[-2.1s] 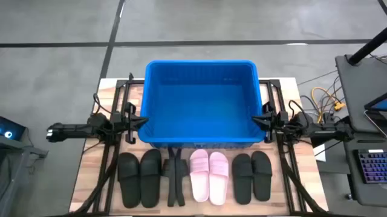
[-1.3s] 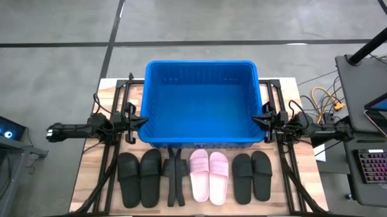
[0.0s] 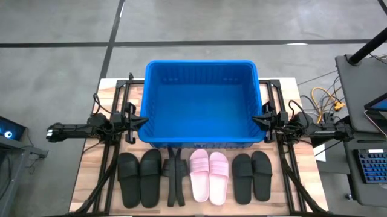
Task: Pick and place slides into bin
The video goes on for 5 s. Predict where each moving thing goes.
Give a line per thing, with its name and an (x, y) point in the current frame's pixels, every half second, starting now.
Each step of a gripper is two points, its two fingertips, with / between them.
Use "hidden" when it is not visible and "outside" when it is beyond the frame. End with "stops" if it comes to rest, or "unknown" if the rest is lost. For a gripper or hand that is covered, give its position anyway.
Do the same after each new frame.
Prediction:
robot's left gripper: (150, 120)/(150, 120) (150, 120)/(150, 120) (150, 120)/(150, 120) (149, 120)/(149, 120) (128, 105)/(128, 105) (130, 91)/(128, 99) (136, 87)/(134, 95) (143, 86)/(141, 92) (150, 89)/(148, 95) (153, 90)/(151, 96) (153, 92)/(151, 98)
robot's right gripper: (252, 118)/(252, 117) (252, 118)/(252, 117) (252, 118)/(252, 117) (265, 111)/(264, 110) (277, 104)/(276, 103) (268, 101)/(266, 93) (264, 112)/(258, 104) (257, 143)/(253, 134) (260, 169)/(258, 160) (261, 179)/(262, 169) (257, 180)/(258, 171)

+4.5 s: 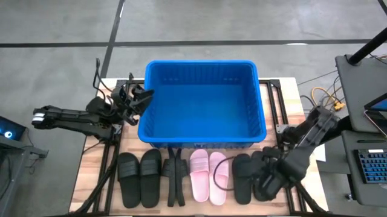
black slide sandal: (262, 175) (262, 175) (261, 175) (261, 175) (262, 181) (262, 187) (262, 193) (253, 192) (244, 191) (232, 163) (224, 137)
robot's left gripper: (153, 90)/(151, 96) (153, 92)/(151, 98) (157, 94)/(155, 100) (159, 95)/(158, 101) stops
robot's right gripper: (261, 179)/(262, 169) (257, 180)/(258, 171) (260, 176)/(262, 169) (260, 171)/(262, 164) (261, 169)/(263, 164) (264, 169)/(265, 169) (263, 179)/(263, 179) (256, 184)/(256, 184) (242, 174)/(242, 174) (231, 144)/(231, 144) (225, 119)/(225, 119)

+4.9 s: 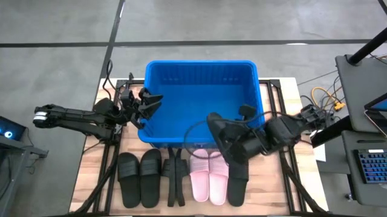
black slide sandal: (223, 140) (227, 126) (230, 112) (234, 98) (234, 98) (235, 99) (235, 100) stops
robot's left gripper: (161, 96)/(159, 101) (155, 92)/(153, 98) (154, 91)/(152, 96) (155, 91)/(153, 96) (154, 89)/(153, 94) (155, 88)/(153, 93) stops
robot's right gripper: (226, 124)/(226, 124) (227, 102)/(227, 102) (234, 90)/(234, 89) (233, 87)/(233, 87) (236, 89)/(236, 89) (234, 89)/(234, 89) (235, 91)/(235, 90) (235, 91)/(235, 91) (236, 93)/(236, 90) (240, 93)/(239, 84) (241, 94)/(241, 84)

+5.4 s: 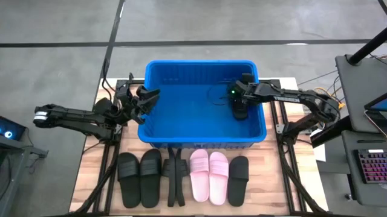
robot's left gripper: (159, 90)/(158, 95) (159, 90)/(158, 95) (159, 93)/(157, 99) (161, 105)/(159, 111) (160, 106)/(158, 112) (161, 106)/(159, 113) (164, 108)/(163, 114) stops
robot's right gripper: (242, 94)/(243, 83) (232, 96)/(238, 87) (230, 122)/(232, 113) (233, 143)/(234, 134) (237, 158)/(239, 146) (245, 180)/(246, 168) (243, 188)/(245, 177) (241, 186)/(241, 177) (240, 178)/(242, 170) (241, 174)/(242, 170) (247, 171)/(247, 171)

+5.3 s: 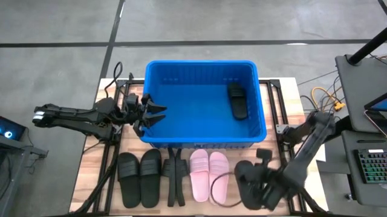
black slide sandal: (249, 184) (243, 156) (241, 135) (239, 117) (237, 98) (238, 95) (238, 97) (239, 98) (241, 98) stops
robot's left gripper: (166, 108)/(165, 114) (167, 107)/(165, 114) (165, 106)/(164, 112) (164, 101)/(163, 107) (164, 100)/(163, 106) stops
robot's right gripper: (250, 170)/(250, 169) (244, 142)/(244, 142) (241, 107)/(241, 106) (235, 89)/(235, 89) (236, 83)/(236, 83) (238, 82)/(238, 82) (237, 86)/(237, 85) (240, 88)/(240, 87) (241, 86)/(241, 86) (243, 85)/(243, 83) (246, 86)/(244, 80)

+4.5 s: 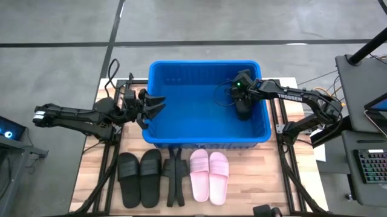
robot's left gripper: (164, 97)/(164, 103) (164, 97)/(164, 103) (164, 97)/(164, 103) (164, 97)/(164, 103) (164, 97)/(164, 102) (164, 97)/(164, 102) (164, 97)/(164, 102) (165, 107)/(163, 113) (166, 111)/(164, 118) stops
robot's right gripper: (243, 85)/(243, 83) (246, 86)/(244, 80) (248, 85)/(246, 78) (247, 87)/(246, 80) (251, 88)/(250, 81) (240, 83)/(243, 76) (238, 92)/(240, 84) (231, 130)/(233, 120) (219, 170)/(222, 161) (219, 182)/(220, 173) (220, 176)/(221, 168)

